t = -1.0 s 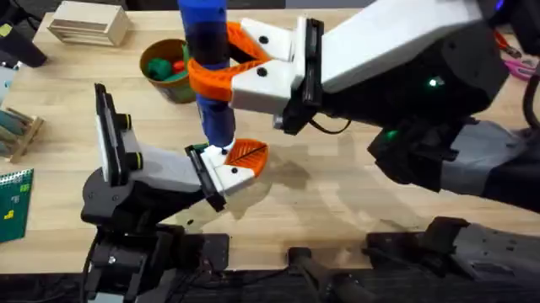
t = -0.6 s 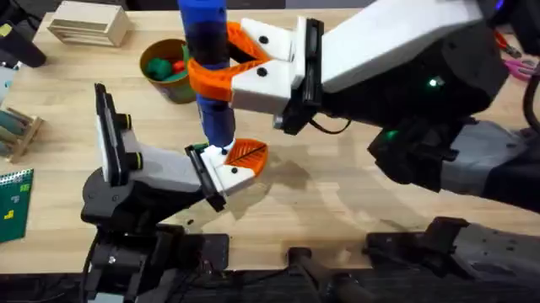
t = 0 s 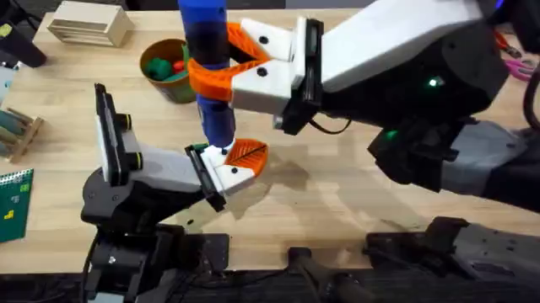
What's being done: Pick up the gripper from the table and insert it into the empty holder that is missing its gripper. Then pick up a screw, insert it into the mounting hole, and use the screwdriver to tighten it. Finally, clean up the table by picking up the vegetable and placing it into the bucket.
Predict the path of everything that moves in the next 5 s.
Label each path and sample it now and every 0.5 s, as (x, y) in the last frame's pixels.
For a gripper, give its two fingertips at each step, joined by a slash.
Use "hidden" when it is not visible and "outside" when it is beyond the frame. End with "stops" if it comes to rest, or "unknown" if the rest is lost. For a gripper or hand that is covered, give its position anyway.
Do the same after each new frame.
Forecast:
blue electric screwdriver: (209, 64) (209, 65) (209, 67) (211, 59) (239, 22) (316, 28) hidden hidden (374, 75) hidden hidden
left gripper: (267, 144)/(268, 146) (267, 144)/(268, 146) (267, 144)/(268, 146) (267, 144)/(268, 146) (267, 144)/(268, 146) (267, 144)/(268, 146) (267, 144)/(268, 146) (264, 141)/(271, 151) (257, 131)/(278, 162) (236, 118)/(269, 145) (215, 100)/(245, 119)
right gripper: (189, 61)/(206, 27) (189, 63)/(205, 28) (188, 64)/(204, 30) (188, 52)/(205, 25) (215, 8)/(233, 1) (316, 43)/(330, 17) (364, 86)/(371, 55) (348, 90)/(364, 45) (330, 75)/(353, 42) (316, 69)/(344, 49) (313, 68)/(330, 60)

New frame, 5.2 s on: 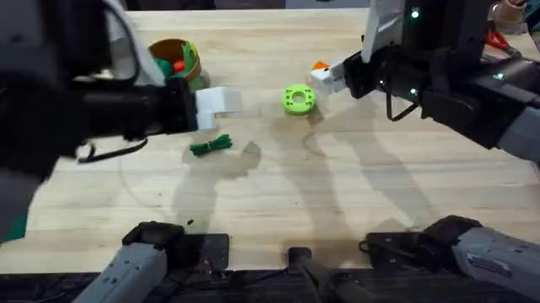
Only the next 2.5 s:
green toy vegetable bundle: (211, 145) (211, 146) (212, 147) (208, 141) (190, 107) (172, 73)
left gripper: (209, 91)/(235, 111) (210, 108)/(231, 126) (212, 125)/(227, 140) (209, 132)/(220, 145) (192, 100)/(200, 110) (175, 68)/(181, 76)

